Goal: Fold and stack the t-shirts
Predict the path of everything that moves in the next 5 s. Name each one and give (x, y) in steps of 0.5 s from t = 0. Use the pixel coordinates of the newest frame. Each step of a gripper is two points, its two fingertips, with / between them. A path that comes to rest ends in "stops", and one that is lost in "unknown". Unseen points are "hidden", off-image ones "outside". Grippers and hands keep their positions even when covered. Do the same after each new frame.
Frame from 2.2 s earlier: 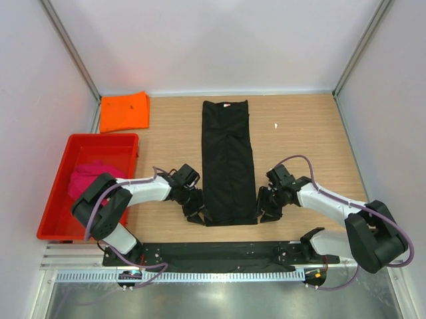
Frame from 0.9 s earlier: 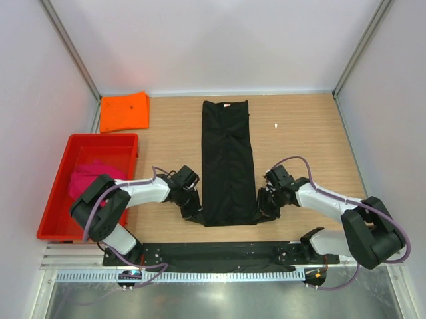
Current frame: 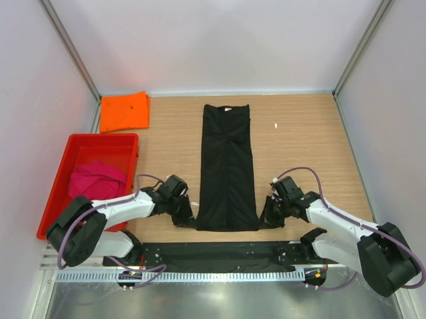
black t-shirt: (227, 170) (226, 155) (227, 147) (227, 144) stops
robot's left gripper: (197, 226)/(198, 226) (203, 186)/(203, 186) (205, 150)/(205, 150) (205, 146)/(205, 146) (197, 142)/(206, 138) (205, 148)/(208, 147) (212, 158)/(214, 157) (209, 157)/(214, 155) (211, 146)/(214, 144) (211, 142)/(215, 140) (214, 141)/(216, 139)
robot's right gripper: (256, 227)/(256, 227) (247, 188)/(247, 188) (249, 152)/(249, 152) (247, 146)/(247, 146) (247, 141)/(252, 143) (248, 152)/(249, 152) (237, 155)/(240, 156) (230, 118)/(237, 120) (241, 143)/(249, 145) (236, 136)/(239, 138) (224, 140)/(224, 140)

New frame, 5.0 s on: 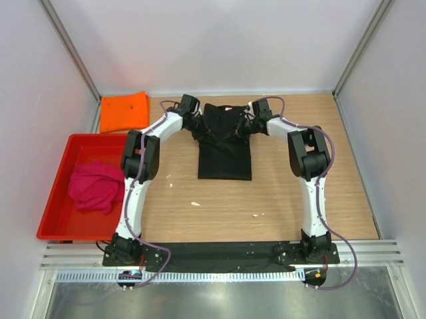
robot's left gripper: (214, 142)/(216, 140) (212, 140)/(218, 136) (213, 161)/(215, 160) (209, 177)/(211, 176) (209, 179)/(210, 178) (208, 179)/(210, 178) (202, 170)/(211, 166) (193, 182)/(200, 174) (194, 182)/(199, 175) (197, 179)/(199, 175) (197, 179)/(199, 176)
robot's right gripper: (224, 140)/(225, 140) (233, 135)/(234, 137) (227, 157)/(227, 157) (220, 178)/(220, 178) (230, 184)/(230, 184) (251, 192)/(251, 192) (255, 187)/(260, 193) (248, 184)/(252, 190) (248, 182)/(251, 188) (245, 182)/(249, 188) (244, 179)/(246, 185)

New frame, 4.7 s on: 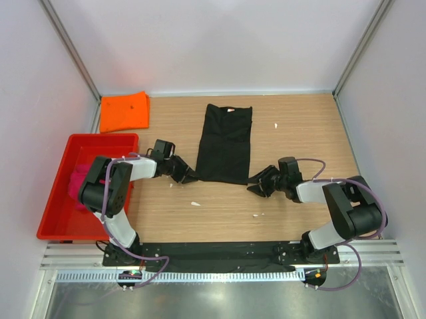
black t-shirt: (226, 146) (226, 146) (226, 148) (227, 160) (229, 168) (228, 177) (225, 183) (225, 170) (225, 161) (224, 154) (224, 148)
robot's left gripper: (197, 179)/(199, 176) (197, 179)/(198, 177) (198, 180)/(198, 180) (201, 197)/(201, 197) (202, 200)/(202, 200) (201, 212)/(201, 212) (197, 214)/(197, 214) (206, 159)/(206, 159) (209, 141)/(209, 141) (205, 127)/(206, 126) (190, 124)/(202, 114)
robot's right gripper: (245, 181)/(248, 188) (245, 181)/(246, 183) (247, 185)/(247, 185) (253, 199)/(253, 199) (256, 208)/(256, 208) (256, 217)/(256, 217) (257, 219)/(257, 219) (253, 168)/(253, 168) (251, 150)/(251, 150) (249, 127)/(250, 130) (251, 113)/(261, 123)

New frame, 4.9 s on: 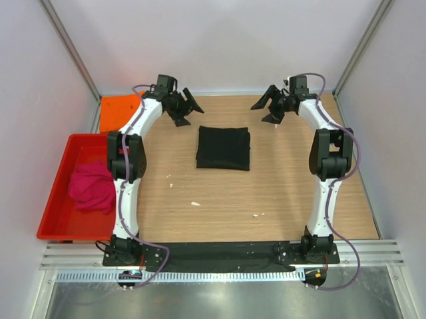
black t-shirt: (224, 148) (224, 148) (224, 148) (227, 147) (252, 142) (291, 129) (301, 121) (305, 115) (291, 120) (283, 122) (276, 125)
robot's left gripper: (192, 123)/(204, 112) (187, 155)/(201, 149) (179, 165)/(195, 160) (177, 168)/(193, 163) (179, 177)/(193, 172) (179, 181)/(192, 177) (182, 177)/(194, 173) (185, 170)/(197, 166) (194, 158)/(205, 152) (217, 150)/(230, 141) (237, 151)/(250, 142)
robot's right gripper: (251, 110)/(261, 120) (244, 128)/(256, 135) (239, 134)/(250, 138) (245, 138)/(245, 138) (279, 134)/(279, 134) (312, 110)/(312, 110) (323, 99)/(323, 99) (323, 105)/(323, 105) (286, 115)/(286, 115) (268, 127)/(268, 127) (286, 109)/(286, 109)

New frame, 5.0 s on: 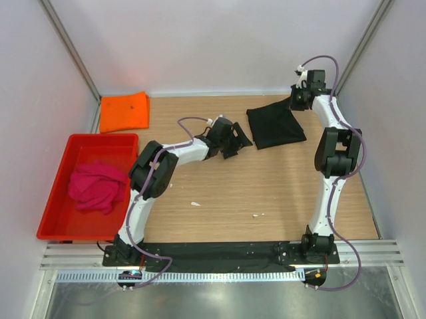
black t-shirt: (276, 125) (277, 126) (277, 126) (277, 126) (277, 126) (277, 126) (265, 129) (219, 133) (185, 130) (160, 117) (146, 108)
robot's left gripper: (237, 152)/(251, 143) (239, 137)/(251, 129) (235, 130)/(248, 122) (245, 123)/(255, 116) (251, 124)/(260, 117) (255, 123)/(258, 120) (243, 126)/(243, 125) (201, 123)/(201, 123) (174, 113)/(174, 113) (153, 98)/(153, 99) (144, 86)/(144, 86)
robot's right gripper: (286, 108)/(286, 108) (286, 112)/(301, 112) (287, 113)/(302, 114) (282, 111)/(296, 113) (285, 111)/(298, 113) (287, 110)/(300, 113) (285, 111)/(295, 114) (268, 113)/(278, 114) (265, 115)/(275, 116) (262, 118)/(271, 119) (258, 116)/(267, 117)

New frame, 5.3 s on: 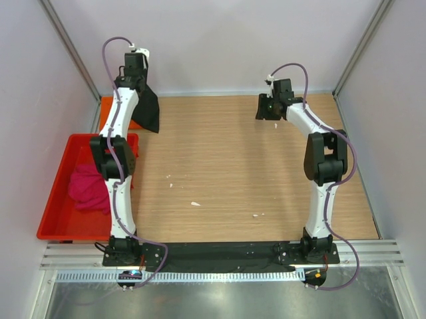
black t-shirt: (141, 106) (139, 106) (133, 100) (131, 104) (129, 107) (128, 107) (126, 107) (124, 108) (122, 111) stops
robot's left gripper: (136, 86)/(136, 86) (134, 86)/(134, 86) (128, 78)/(128, 78) (122, 82)/(123, 82) (122, 89)/(122, 89) (120, 88)/(120, 88) (116, 89)/(117, 89) (105, 95)/(110, 95) (108, 86)/(122, 84) (204, 142)/(222, 145) (195, 199)/(206, 202)
robot's right gripper: (256, 118)/(265, 118) (252, 119)/(261, 119) (252, 120)/(260, 120) (251, 120)/(260, 120) (249, 121)/(257, 120) (248, 121)/(257, 121) (248, 121)/(257, 121) (248, 122)/(256, 121) (247, 123)/(254, 123) (254, 141)/(266, 144) (260, 186)/(275, 198)

